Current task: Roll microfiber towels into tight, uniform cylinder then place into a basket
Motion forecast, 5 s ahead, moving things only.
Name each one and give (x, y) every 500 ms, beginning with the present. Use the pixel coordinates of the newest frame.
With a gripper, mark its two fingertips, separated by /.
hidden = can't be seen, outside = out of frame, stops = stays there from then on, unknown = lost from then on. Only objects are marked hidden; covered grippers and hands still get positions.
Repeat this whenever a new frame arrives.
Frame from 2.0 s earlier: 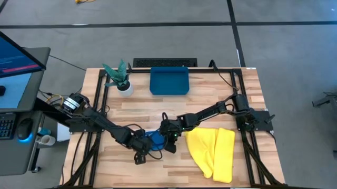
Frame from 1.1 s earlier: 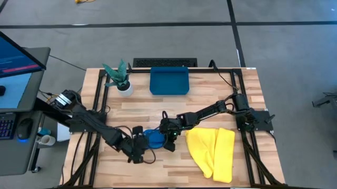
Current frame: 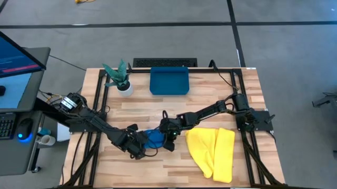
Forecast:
blue microfiber towel: (154, 139) (154, 139) (154, 138) (154, 136) (154, 136) (154, 136) (155, 137) (156, 140) (156, 142) (157, 144) (161, 141)
robot's left gripper: (143, 139)/(144, 144) (144, 138)/(145, 143) (149, 144)/(149, 148) (148, 140)/(148, 144) (147, 139)/(147, 143) (146, 141)/(146, 146) (146, 142)/(146, 144) (146, 149)/(146, 150) (147, 150)/(147, 150) (150, 150)/(150, 151) (153, 147)/(153, 148)
robot's right gripper: (162, 144)/(162, 144) (162, 144)/(162, 144) (162, 143)/(162, 143) (162, 143)/(162, 143) (162, 144)/(163, 143) (163, 144)/(163, 143) (162, 144)/(162, 143) (165, 148)/(164, 146) (172, 143)/(172, 141) (172, 157)/(171, 155) (167, 155)/(166, 152)

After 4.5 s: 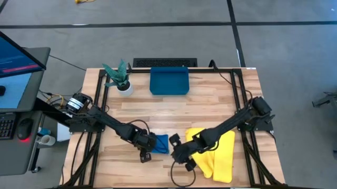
robot's left gripper: (150, 150)/(150, 151) (153, 147)/(153, 148) (153, 147)/(153, 147) (153, 147)/(153, 148) (152, 147)/(153, 148) (152, 146)/(153, 150) (151, 143)/(152, 148) (152, 143)/(152, 148) (152, 140)/(152, 144) (151, 147)/(151, 148) (151, 151)/(151, 152)
robot's right gripper: (172, 157)/(171, 155) (167, 155)/(166, 152) (169, 152)/(166, 146) (169, 149)/(166, 143) (168, 148)/(167, 143) (167, 144)/(167, 143) (168, 145)/(167, 144) (168, 145)/(167, 144) (168, 145)/(167, 144) (170, 151)/(170, 151) (171, 154)/(170, 154)

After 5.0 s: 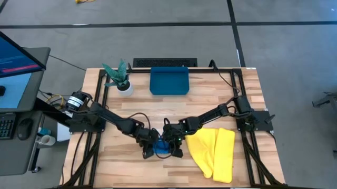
robot's left gripper: (151, 151)/(151, 152) (151, 149)/(151, 150) (151, 147)/(151, 151) (149, 149)/(149, 153) (154, 148)/(153, 152) (153, 145)/(153, 148) stops
robot's right gripper: (171, 154)/(170, 154) (170, 152)/(170, 151) (170, 151)/(170, 150) (170, 151)/(170, 150) (169, 151)/(169, 150) (169, 151)/(169, 150) (168, 153)/(167, 149) (175, 147)/(175, 143) (176, 160)/(173, 155) (171, 152)/(170, 148) (169, 147)/(168, 143)

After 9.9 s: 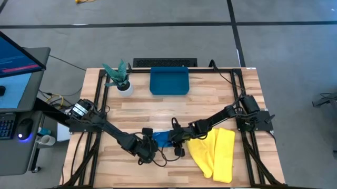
robot's right gripper: (169, 147)/(169, 144) (169, 150)/(169, 146) (175, 150)/(174, 144) (174, 154)/(172, 146) (168, 151)/(166, 144) (169, 146)/(167, 139) (169, 143)/(169, 140) (170, 146)/(169, 140) (172, 150)/(170, 143) (168, 146)/(167, 140) (168, 142)/(167, 137)

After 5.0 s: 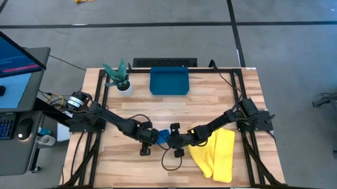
blue microfiber towel: (162, 136) (162, 136) (162, 142) (162, 145) (162, 146) (162, 146) (162, 146) (163, 145) (165, 145) stops
robot's left gripper: (152, 142)/(152, 143) (152, 141)/(152, 143) (151, 140)/(151, 145) (150, 143)/(149, 149) (154, 150)/(152, 155) (154, 147)/(153, 152) (153, 143)/(152, 147) (152, 144)/(152, 147) (154, 146)/(154, 147) (157, 146)/(157, 147) (157, 145)/(157, 146)
robot's right gripper: (168, 142)/(167, 137) (168, 140)/(168, 138) (169, 149)/(169, 148) (169, 151)/(169, 151) (169, 151)/(169, 151) (168, 151)/(168, 151) (168, 151)/(168, 151) (168, 152)/(168, 150) (180, 149)/(180, 146) (176, 154)/(175, 150) (174, 152)/(172, 147)

